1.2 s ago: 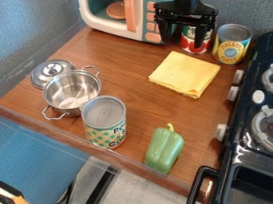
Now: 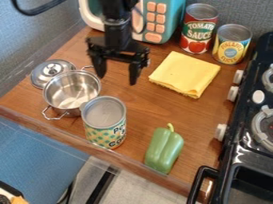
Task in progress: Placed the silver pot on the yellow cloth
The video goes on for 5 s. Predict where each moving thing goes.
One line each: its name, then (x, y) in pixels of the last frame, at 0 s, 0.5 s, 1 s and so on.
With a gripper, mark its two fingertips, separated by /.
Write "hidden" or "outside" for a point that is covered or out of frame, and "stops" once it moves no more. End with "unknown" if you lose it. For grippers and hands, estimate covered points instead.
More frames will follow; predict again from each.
silver pot: (72, 93) (72, 93) (72, 93) (75, 95) (76, 95) (76, 95) (76, 95) (76, 95) (77, 96) (77, 89) (115, 61)
black robot gripper: (101, 78)/(133, 84) (90, 90)/(123, 95) (79, 102)/(114, 106) (92, 100)/(107, 102) (118, 79)/(126, 80) (116, 79)/(127, 80) (104, 83)/(125, 87) (95, 86)/(123, 92) (85, 101)/(109, 105) (99, 98)/(107, 99) (137, 68)/(143, 70)

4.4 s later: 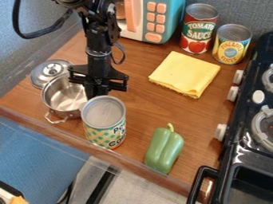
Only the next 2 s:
silver pot: (70, 95) (108, 66) (151, 54) (176, 61) (181, 65)
black robot gripper: (92, 103)/(99, 105) (129, 74)/(136, 75) (173, 61)/(179, 63) (195, 68)/(204, 70) (197, 72)/(211, 75)

